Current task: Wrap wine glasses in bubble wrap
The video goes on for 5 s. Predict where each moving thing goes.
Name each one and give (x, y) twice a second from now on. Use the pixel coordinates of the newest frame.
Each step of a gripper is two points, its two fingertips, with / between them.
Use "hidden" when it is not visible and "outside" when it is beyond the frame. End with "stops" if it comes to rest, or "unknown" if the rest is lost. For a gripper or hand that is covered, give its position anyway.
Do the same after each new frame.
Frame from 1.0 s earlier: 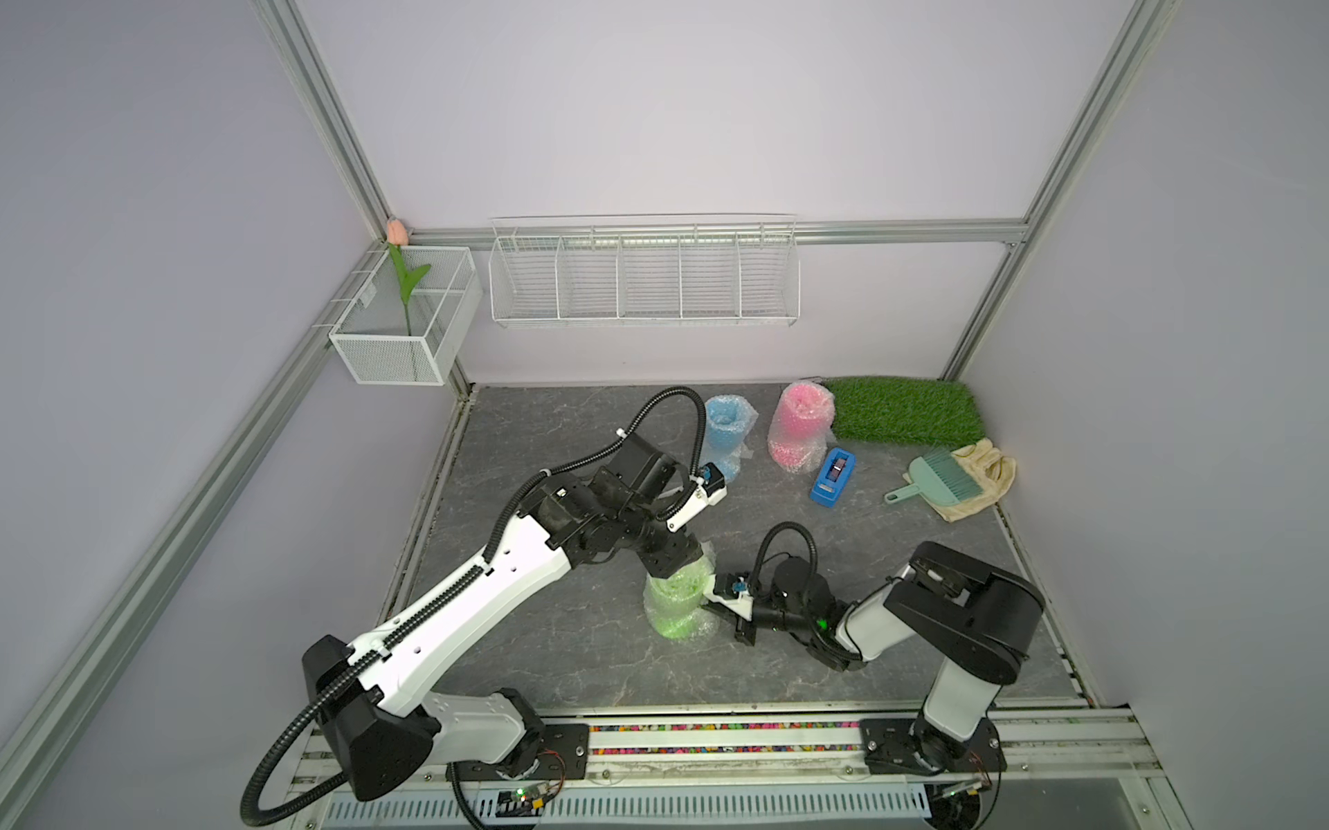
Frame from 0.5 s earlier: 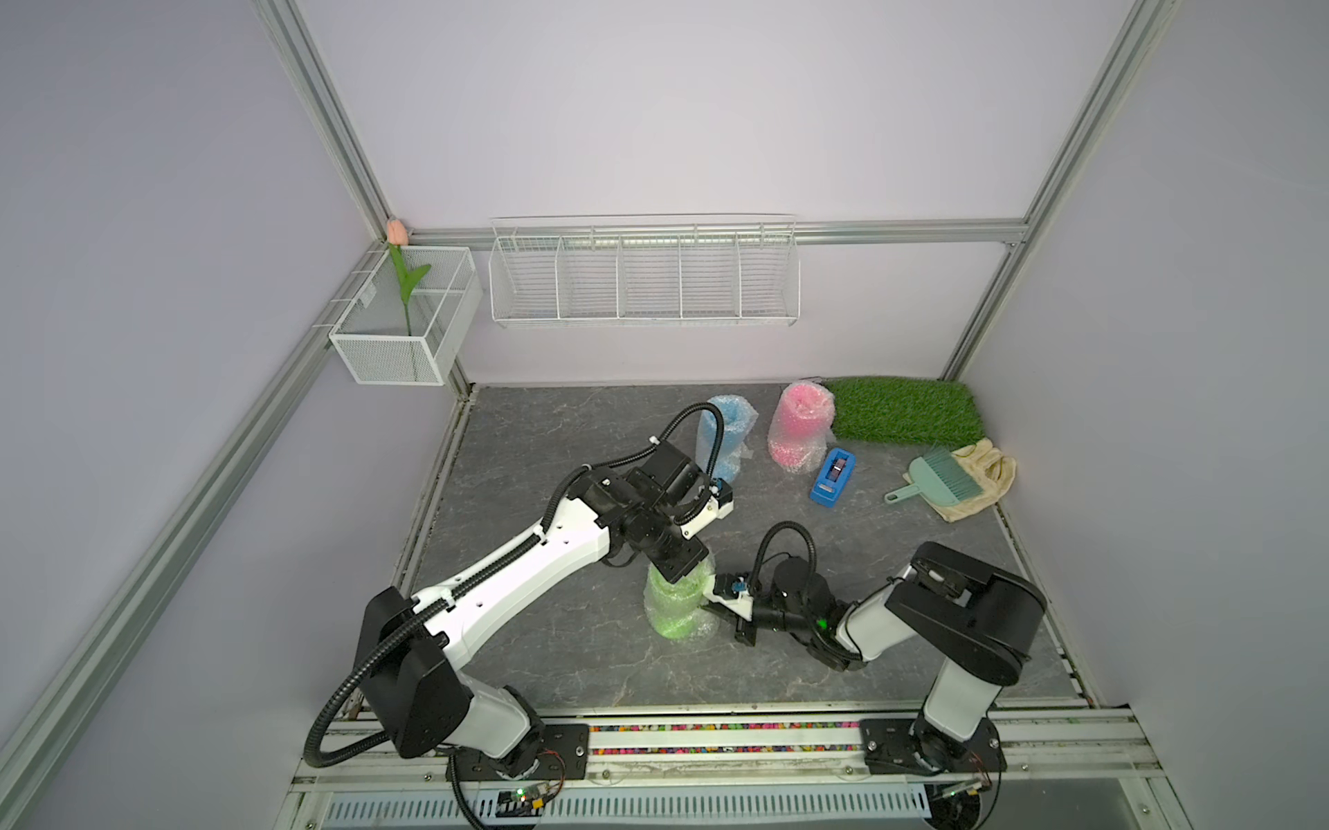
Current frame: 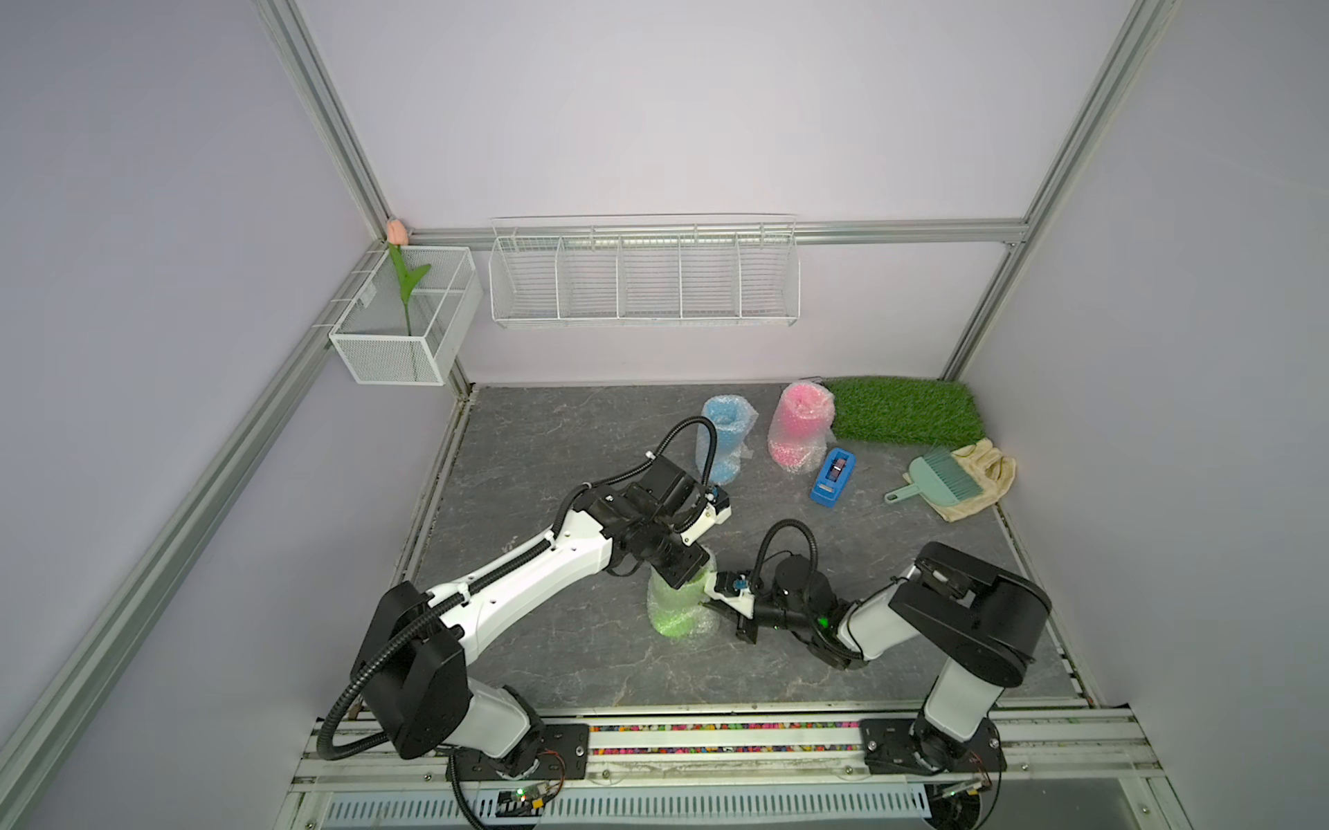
green wine glass in bubble wrap: (681, 593) (681, 593) (678, 589) (672, 586) (666, 550) (661, 507) (655, 463) (652, 453) stops
robot's left gripper: (699, 569)/(700, 570) (677, 550)/(692, 563) (642, 564)/(667, 570) (643, 582)/(647, 583) (627, 502)/(630, 503) (623, 439)/(625, 440) (623, 436)/(644, 445) (605, 390)/(636, 402) (530, 446)/(586, 454) (506, 526)/(558, 520) (502, 491)/(553, 484)
robot's right gripper: (697, 601)/(698, 599) (698, 601)/(698, 599) (696, 600)/(696, 598) (697, 603)/(700, 591) (719, 594)/(730, 568) (743, 583)/(757, 558) (759, 588)/(773, 563) (789, 543)/(815, 518) (865, 498)/(913, 493) stops

